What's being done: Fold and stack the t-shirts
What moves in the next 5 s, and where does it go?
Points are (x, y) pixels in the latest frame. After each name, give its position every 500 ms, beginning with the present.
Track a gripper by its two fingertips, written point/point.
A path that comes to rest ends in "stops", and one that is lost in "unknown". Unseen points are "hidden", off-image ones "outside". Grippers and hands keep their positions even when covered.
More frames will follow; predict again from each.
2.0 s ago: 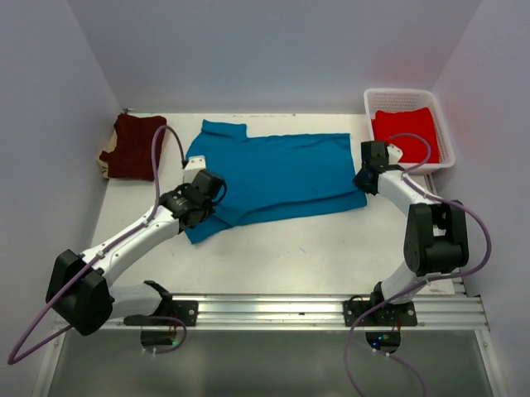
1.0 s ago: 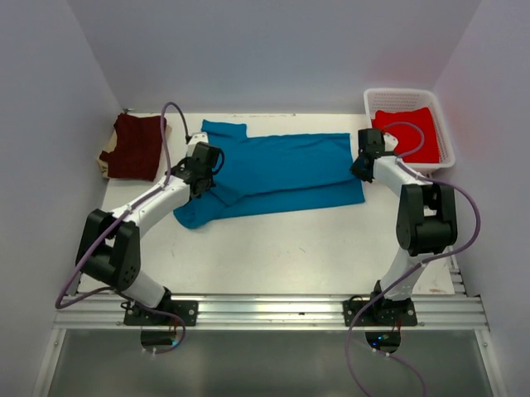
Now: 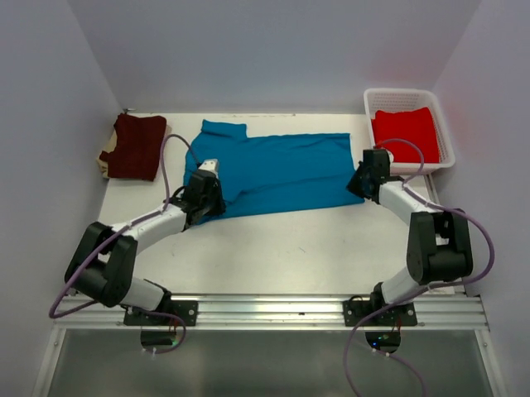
teal t-shirt: (264, 173) (264, 174) (266, 183) (270, 203) (271, 208) stops
robot's left gripper: (222, 205)/(224, 205) (220, 206)/(221, 206) (213, 224)/(213, 224) (213, 250)/(214, 250) (209, 221)/(218, 219) (202, 214)/(214, 210) (192, 212)/(205, 206) (189, 214)/(202, 208) stops
robot's right gripper: (350, 188)/(350, 188) (345, 197)/(345, 197) (351, 209)/(351, 209) (355, 232)/(355, 232) (320, 208)/(329, 209) (245, 216)/(253, 211) (233, 234)/(240, 228) (234, 238)/(241, 233) (229, 241)/(235, 235) (232, 237)/(237, 232) (237, 232)/(237, 232)

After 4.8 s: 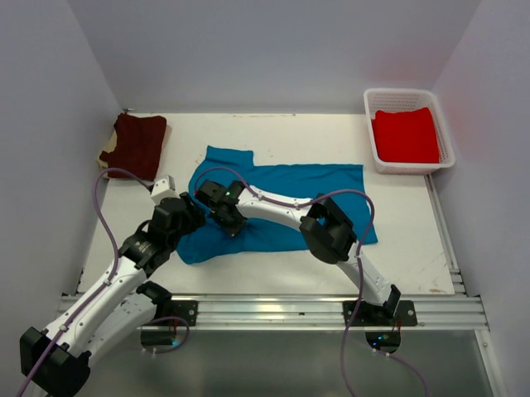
robot's left gripper: (189, 215)/(202, 210) (189, 217)/(202, 212) (191, 219)/(204, 214) (210, 220)/(219, 218) (222, 229)/(223, 229) (215, 238)/(215, 238) (209, 242)/(209, 242) (206, 228)/(207, 228) (203, 157)/(213, 153) (203, 150)/(213, 147) (214, 147)/(220, 145)
robot's right gripper: (237, 232)/(237, 232) (236, 228)/(236, 228) (245, 202)/(252, 198) (257, 210)/(269, 203) (287, 212)/(287, 212) (298, 229)/(298, 229) (299, 233)/(299, 233) (305, 227)/(315, 224) (308, 211)/(327, 208) (316, 217)/(337, 214) (317, 217)/(338, 214)

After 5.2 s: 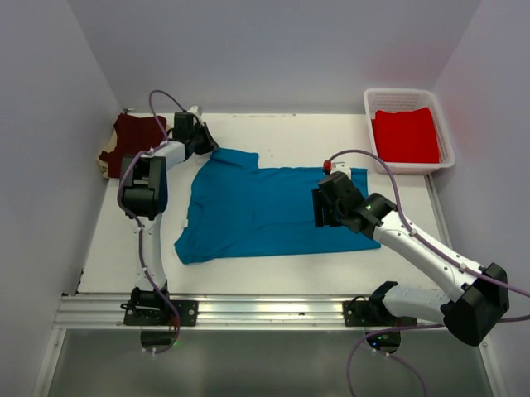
teal t-shirt: (273, 210) (273, 210) (274, 211) (276, 213) (276, 213) (276, 213) (276, 213) (275, 214) (274, 221) stops
robot's left gripper: (218, 147)/(218, 147) (217, 147)/(217, 147) (207, 149)/(207, 149) (198, 167)/(198, 167) (196, 171)/(196, 171) (195, 171)/(195, 171) (195, 171)/(195, 171) (191, 169)/(191, 169) (189, 197)/(189, 197) (193, 215)/(193, 215) (200, 220)/(200, 220)
robot's right gripper: (319, 217)/(339, 214) (323, 214)/(344, 211) (339, 174)/(361, 179) (350, 166)/(366, 172) (351, 161)/(365, 167) (354, 167)/(364, 171) (363, 170)/(363, 170) (367, 166)/(367, 166) (371, 189)/(371, 189) (372, 204)/(372, 204) (372, 204)/(372, 204)

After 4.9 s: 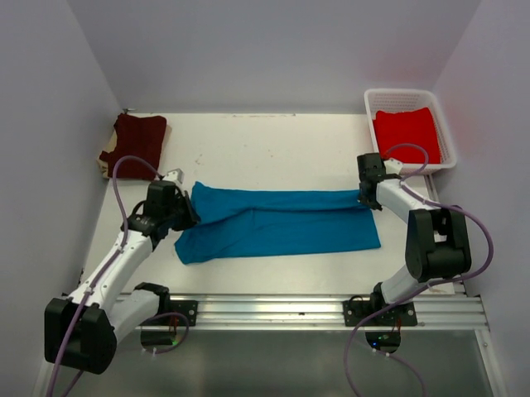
teal t-shirt: (274, 222) (274, 222) (274, 222) (274, 221) (269, 219) (267, 223) (269, 228) (269, 229) (271, 229) (284, 211) (283, 201)
robot's left gripper: (199, 218)/(199, 218) (185, 226)/(210, 218) (209, 205)/(210, 205) (215, 216)/(215, 216) (225, 191)/(225, 191) (237, 160)/(237, 160) (235, 166)/(235, 166) (227, 155)/(227, 155) (228, 192)/(228, 192) (245, 161)/(245, 161) (263, 144)/(263, 144)
robot's right gripper: (372, 204)/(372, 204) (365, 199)/(381, 207) (358, 191)/(358, 191) (352, 200)/(352, 200) (339, 213)/(339, 213) (330, 244)/(330, 244) (336, 255)/(336, 255) (339, 256)/(339, 256) (339, 257)/(339, 257) (337, 255)/(337, 255) (322, 247)/(322, 247)

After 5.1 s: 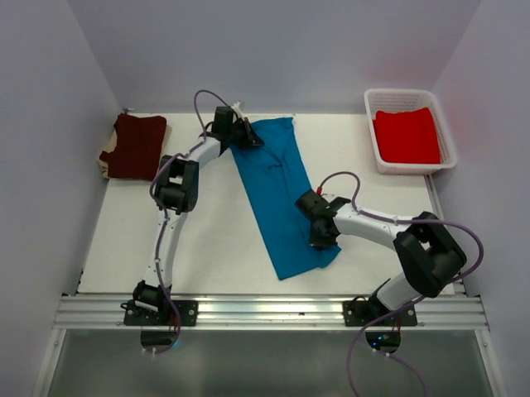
teal t-shirt: (282, 199) (269, 208) (263, 222) stops
robot's left gripper: (263, 144)/(263, 144) (260, 151)/(260, 151) (259, 161)/(259, 161) (269, 153)/(269, 153) (240, 138)/(246, 138) (214, 193)/(237, 194) (205, 202)/(229, 202) (204, 204)/(228, 204) stops
robot's right gripper: (318, 248)/(318, 248) (295, 267)/(295, 267) (285, 286)/(285, 286) (292, 275)/(294, 275) (295, 191)/(322, 193) (274, 163)/(287, 164) (269, 162)/(280, 166) (273, 164)/(283, 168) (277, 174)/(282, 176) stops

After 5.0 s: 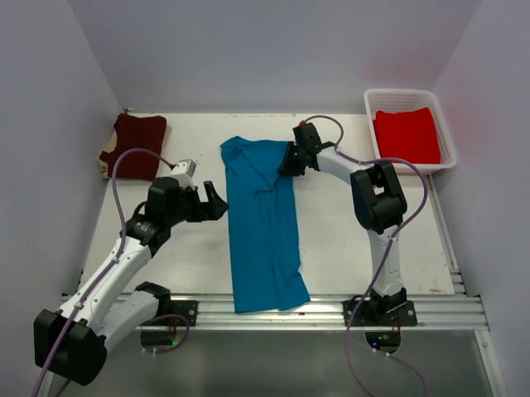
robot's left gripper: (203, 206)/(227, 206) (203, 209)/(227, 208) (203, 209)/(227, 208) (202, 208)/(227, 207) (201, 209)/(226, 208) (202, 212)/(226, 210) (219, 216)/(238, 215) (239, 286)/(255, 287) (224, 319)/(247, 321) (237, 312)/(254, 312) (237, 310)/(252, 310)
robot's right gripper: (279, 172)/(282, 173) (279, 170)/(280, 171) (278, 172)/(278, 172) (260, 172)/(260, 172) (246, 180)/(246, 180) (244, 187)/(260, 189) (268, 175)/(287, 175) (293, 261)/(310, 260) (301, 279)/(317, 280) (305, 284)/(314, 285) (306, 283)/(313, 284)

